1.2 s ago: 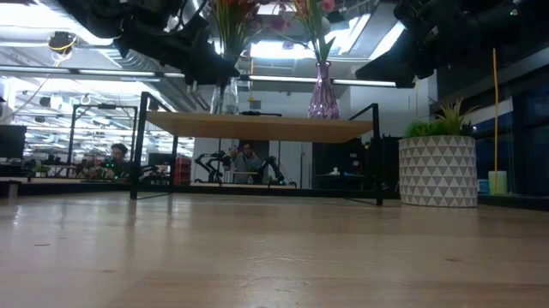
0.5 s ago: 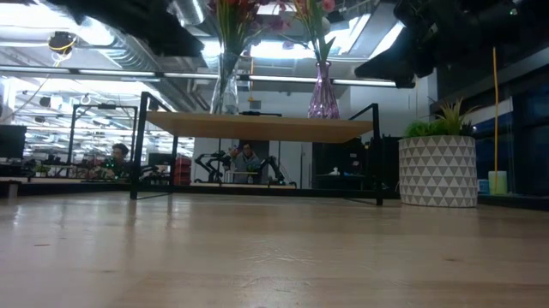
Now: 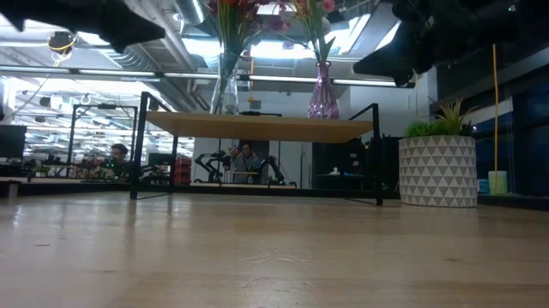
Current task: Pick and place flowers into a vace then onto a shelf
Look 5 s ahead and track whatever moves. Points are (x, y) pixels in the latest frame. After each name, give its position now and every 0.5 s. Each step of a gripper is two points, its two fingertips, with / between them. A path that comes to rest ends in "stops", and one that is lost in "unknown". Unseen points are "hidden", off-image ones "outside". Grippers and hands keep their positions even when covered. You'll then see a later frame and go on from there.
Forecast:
robot's left gripper: (166, 35)/(166, 33) (148, 46)/(148, 46) (154, 71)/(154, 71) stops
robot's right gripper: (354, 63)/(354, 64) (352, 58)/(352, 59) (359, 64)/(359, 64) (399, 52)/(398, 53) (423, 66)/(423, 66) (424, 64)/(424, 64) (424, 64)/(424, 64) (428, 62)/(428, 62) (436, 67)/(435, 68) (437, 58)/(437, 59) (437, 59)/(437, 59)

